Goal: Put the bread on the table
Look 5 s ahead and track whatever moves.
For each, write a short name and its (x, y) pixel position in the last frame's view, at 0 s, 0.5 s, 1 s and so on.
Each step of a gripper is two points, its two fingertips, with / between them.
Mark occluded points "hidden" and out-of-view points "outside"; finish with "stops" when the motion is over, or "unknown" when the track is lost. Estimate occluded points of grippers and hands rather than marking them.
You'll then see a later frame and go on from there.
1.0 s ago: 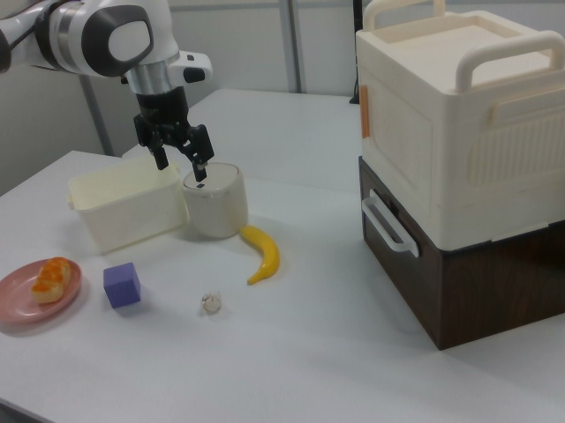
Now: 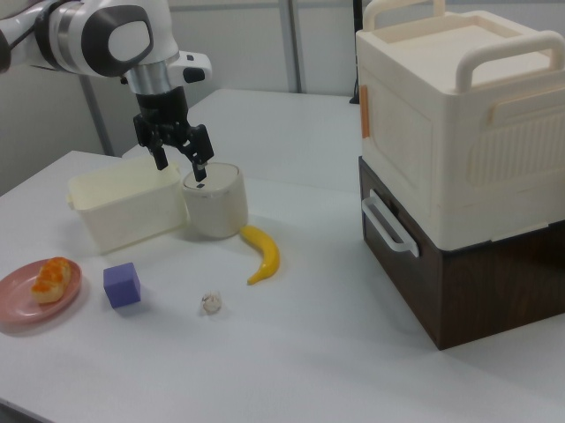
bread roll with orange top: (51, 280) (51, 280) (51, 280) (51, 280) (51, 280) (51, 280) (49, 281) (48, 281) (58, 263) (76, 244) (115, 272)
gripper: (200, 180)/(165, 170) (200, 181)/(165, 171) (198, 183)/(164, 173) (152, 186)/(115, 180) (82, 217)/(43, 217) (70, 254)/(32, 255) (76, 267)/(38, 270) (63, 280)/(32, 283) (59, 277)/(38, 280) (87, 242)/(66, 244) (168, 241)/(145, 243)

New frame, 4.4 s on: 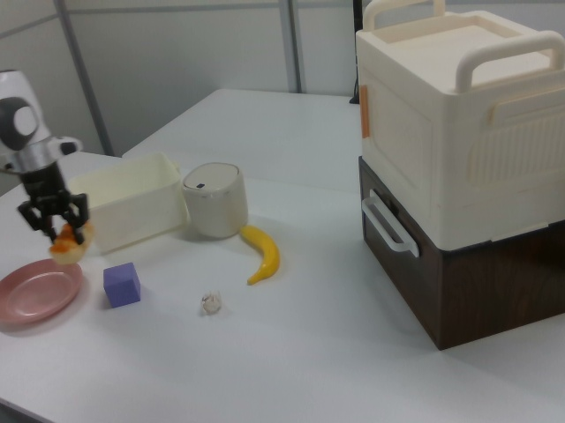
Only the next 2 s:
bread roll with orange top: (72, 241) (111, 269) (150, 296) (164, 306) (164, 306)
gripper: (81, 243)/(59, 246) (162, 240)/(138, 242) (178, 248)/(146, 250) (191, 229)/(152, 230) (223, 190)/(188, 184)

